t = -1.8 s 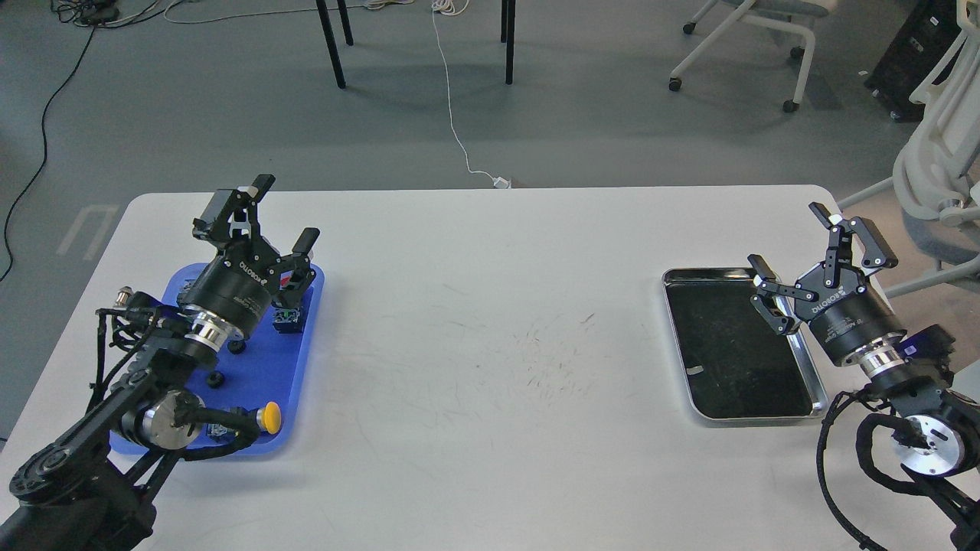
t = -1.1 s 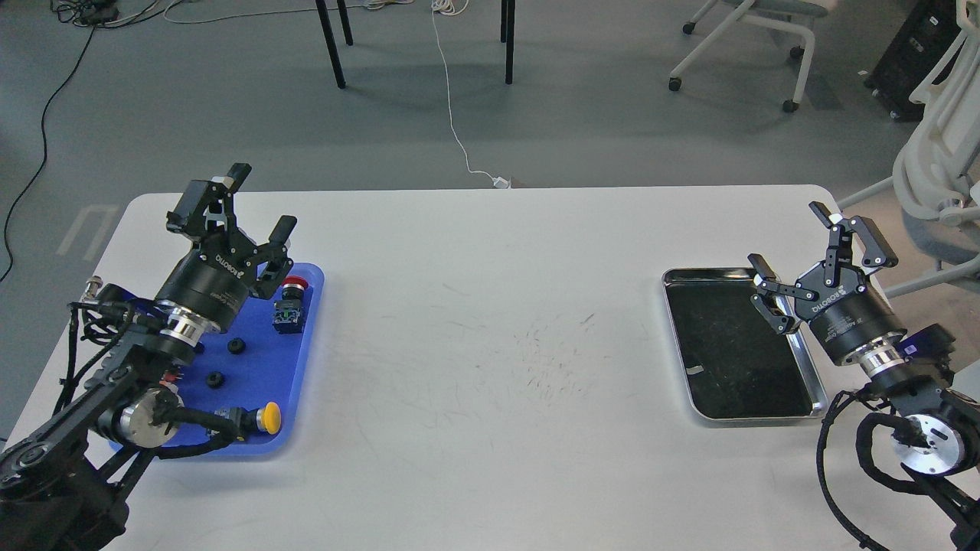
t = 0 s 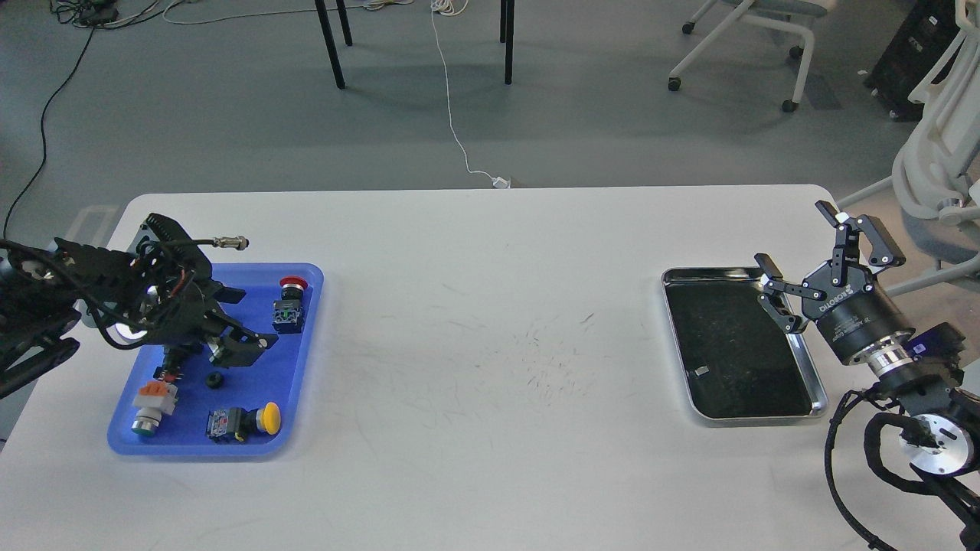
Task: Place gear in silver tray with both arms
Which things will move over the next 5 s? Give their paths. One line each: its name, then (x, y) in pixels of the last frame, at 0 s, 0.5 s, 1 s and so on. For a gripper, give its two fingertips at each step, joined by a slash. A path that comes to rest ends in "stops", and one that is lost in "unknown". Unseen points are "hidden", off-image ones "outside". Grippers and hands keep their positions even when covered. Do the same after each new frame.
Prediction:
small black gear: hidden hidden hidden (236, 346) (265, 286) (412, 283) (516, 328) (511, 344) (522, 362) (526, 370) (525, 374)
robot's left gripper: (276, 340)/(244, 301) (265, 349)/(241, 319) (254, 357)/(234, 333) (243, 354)/(239, 349) (259, 293)/(254, 287) (444, 259)/(440, 252) (540, 344)/(537, 336) (512, 339)/(509, 332) (540, 355)/(536, 347) (538, 388)/(527, 361) (566, 386)/(544, 331)
robot's right gripper: (819, 203)/(762, 251) (820, 202)/(762, 249) (820, 203)/(762, 251) (821, 202)/(764, 250) (828, 199)/(770, 247) (832, 144)/(772, 198) (784, 50)/(732, 117) (713, 28)/(674, 99) (715, 37)/(677, 108) (714, 47)/(679, 116) (719, 47)/(683, 116)

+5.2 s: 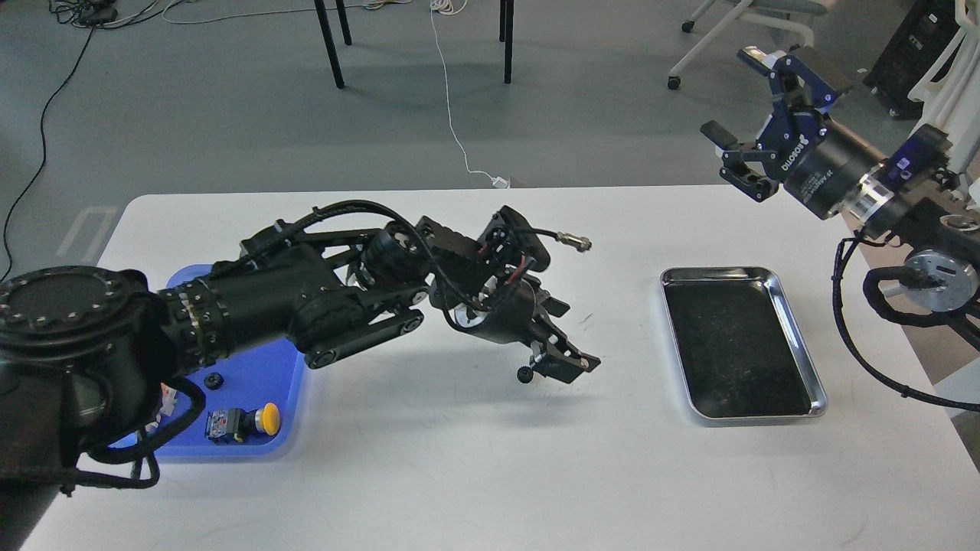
small black gear: (525, 375) (525, 375) (525, 375) hidden hidden (525, 375) (529, 372) (557, 314) (736, 311) (729, 320) (729, 324)
robot's left gripper: (593, 359)/(562, 311) (406, 157)/(398, 200) (240, 112)/(287, 165) (233, 113)/(284, 166) (236, 118)/(287, 171) (229, 120)/(281, 172) (230, 124)/(282, 176) (231, 124)/(283, 176) stops
robot's right gripper: (746, 56)/(710, 124) (678, 198)/(686, 242) (538, 338)/(577, 311) (508, 393)/(531, 348) (523, 384)/(540, 351) (525, 390)/(536, 367) (531, 374)/(535, 367) (548, 325)/(552, 318) (730, 305)/(737, 299) (732, 319)/(741, 311) (723, 331)/(746, 312)

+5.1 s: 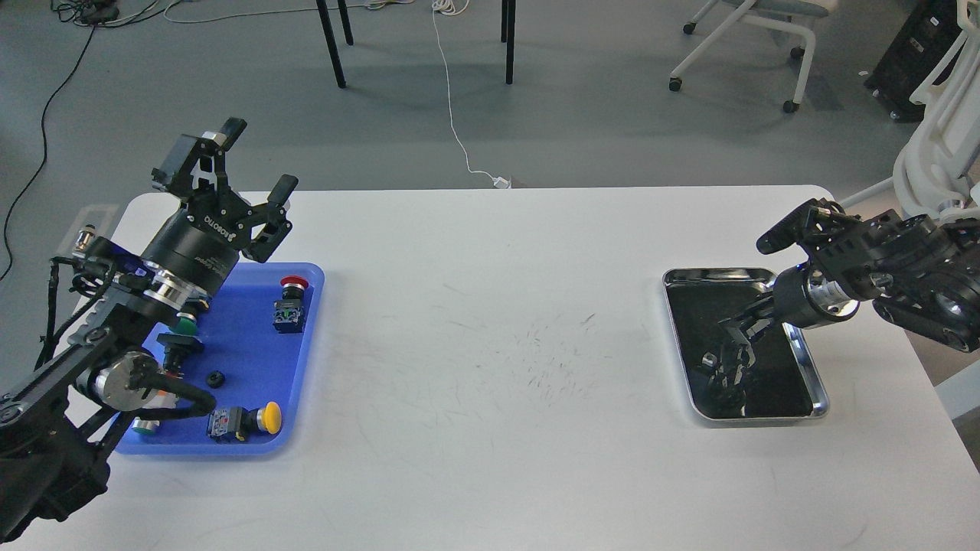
small black gear: (216, 380) (216, 380) (216, 380) (216, 380) hidden (216, 380) (219, 376) (244, 342) (335, 321) (493, 330) (544, 365)
robot's left gripper: (238, 125)/(289, 177) (235, 125)/(285, 177) (313, 213)/(305, 242) (236, 361)/(211, 336) (246, 383)/(223, 358) (238, 385)/(214, 362) (224, 389)/(208, 375) (225, 381)/(218, 374) (322, 298)/(316, 289) (495, 333)/(492, 322) (555, 365)/(551, 354)
robot's right gripper: (721, 335)/(755, 306) (674, 220)/(713, 226) (728, 177)/(705, 230) (731, 188)/(706, 241) (732, 187)/(707, 241) (737, 187)/(712, 240) (738, 186)/(712, 239) (739, 184)/(713, 237) (745, 163)/(716, 217) (722, 5)/(682, 76) outside/(618, 61)

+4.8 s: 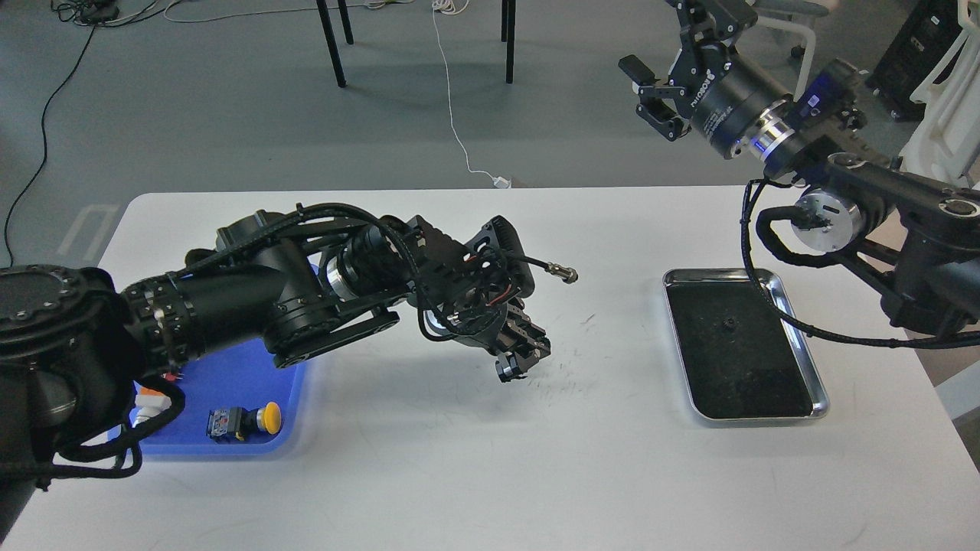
small black gear: (539, 350) (554, 396) (554, 401) (554, 401) (554, 401) hidden hidden (554, 401) (554, 401) (554, 401) (553, 392)
robot's left gripper: (542, 350)/(539, 339) (560, 398)/(557, 387) (560, 423)/(546, 371) (493, 298)/(457, 274) (276, 130)/(303, 180) (203, 126)/(257, 176) (205, 130)/(259, 180) (209, 135)/(262, 185) (207, 132)/(261, 182) (208, 132)/(262, 182) (199, 127)/(254, 177)
robot's right gripper: outside/(625, 56) outside/(622, 70) (655, 5)/(629, 76) (702, 119)/(687, 178) (628, 292)/(663, 293) (516, 404)/(544, 362) (528, 412)/(544, 375) (551, 413)/(564, 381) (548, 415)/(561, 385) (548, 416)/(558, 392) (551, 404)/(554, 397)

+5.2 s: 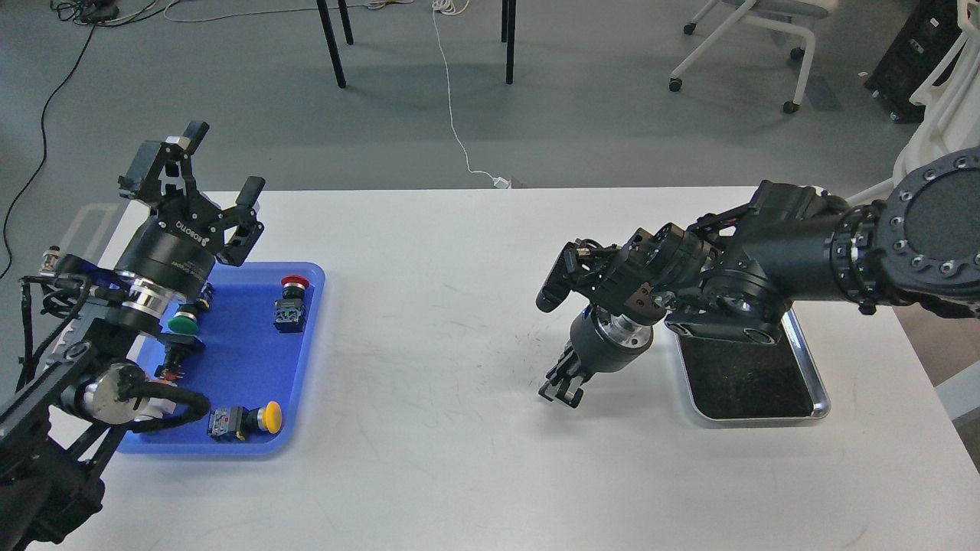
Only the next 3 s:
small black gear: (553, 387) (664, 330) (758, 355) (761, 369) stops
robot's left gripper: (200, 128)/(256, 178) (211, 131)/(265, 181) (219, 133)/(273, 183) (220, 134)/(274, 183) (224, 134)/(278, 184) (253, 173)/(304, 220) unknown
robot's right gripper: (550, 389)/(553, 382) (676, 319)/(681, 312) (759, 359)/(767, 351) (752, 381)/(779, 357) (684, 289)/(725, 276) (735, 129)/(711, 189) unknown

